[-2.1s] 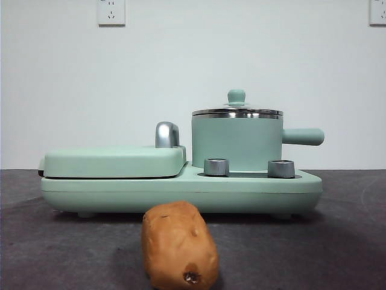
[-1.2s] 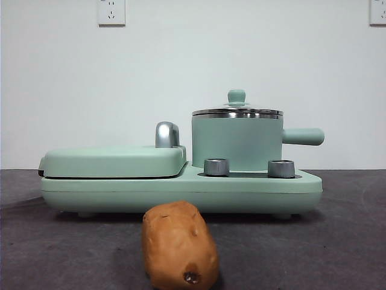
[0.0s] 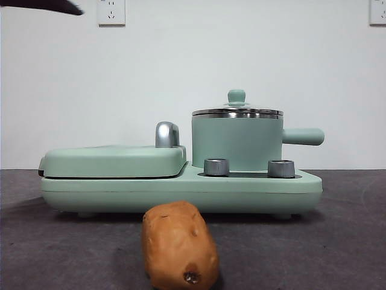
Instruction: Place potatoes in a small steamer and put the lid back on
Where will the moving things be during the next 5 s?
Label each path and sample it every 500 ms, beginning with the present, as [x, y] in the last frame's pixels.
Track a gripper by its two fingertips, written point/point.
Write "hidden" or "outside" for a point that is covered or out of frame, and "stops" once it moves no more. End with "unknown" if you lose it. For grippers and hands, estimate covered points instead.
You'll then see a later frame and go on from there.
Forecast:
brown potato: [180, 246] [180, 246] [180, 246] [180, 246] [180, 246] [180, 246] [180, 246] [180, 246] [180, 246] [180, 246] [175, 217]
glass lid with green knob: [237, 107] [237, 107] [237, 107] [237, 107] [237, 107] [237, 107] [206, 77] [157, 28] [116, 23] [107, 24] [108, 24]
left gripper: [83, 13]/[100, 0] [158, 17]/[185, 1] [203, 67]/[240, 47] [222, 100]/[258, 90] [228, 101]/[254, 94] [229, 101]/[247, 98] [200, 68]/[216, 65] [151, 14]/[167, 13] [111, 10]/[127, 9] [102, 11]/[119, 10] [103, 11]/[119, 10]
right gripper: outside outside outside outside outside outside outside [226, 0]/[285, 39] [144, 126]/[228, 144] [123, 213]/[214, 213] [145, 227]/[200, 212]

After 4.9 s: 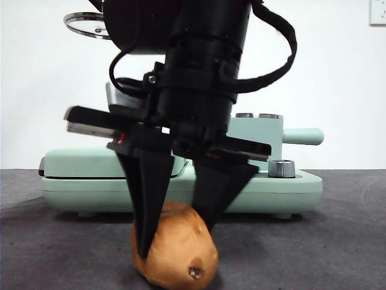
brown potato: [175, 246] [175, 106] [223, 57] [234, 105] [240, 123] hidden hidden hidden hidden hidden hidden
glass lid with green knob: [108, 24] [108, 24] [109, 24] [121, 23] [127, 30] [131, 32] [147, 29] [168, 30] [199, 41] [224, 67] [233, 99]
left gripper: [103, 11]/[119, 10] [103, 11]/[119, 10] [104, 11]/[121, 10] [115, 11]/[133, 10] [121, 17]/[138, 17] [126, 20]/[142, 19] [140, 16]/[157, 15] [161, 16]/[178, 15] [191, 26]/[209, 24] [216, 55]/[234, 52] [226, 90]/[243, 88]
right gripper: [143, 258]/[202, 240] [156, 110]/[195, 103] [210, 58]/[237, 55] [223, 106]/[245, 104] [229, 123]/[249, 122] [224, 104]/[262, 113] [236, 64]/[279, 78] outside outside outside outside

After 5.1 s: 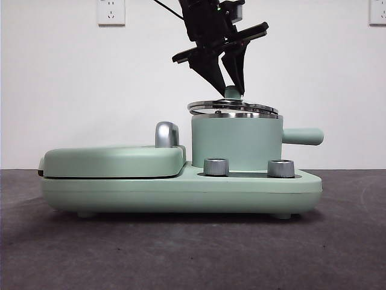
left gripper: [226, 97]/[243, 95] [230, 96]/[247, 93] [230, 101]/[247, 98] [229, 101]/[247, 98] [217, 86]/[242, 79] [188, 40]/[223, 25] outside outside outside outside outside

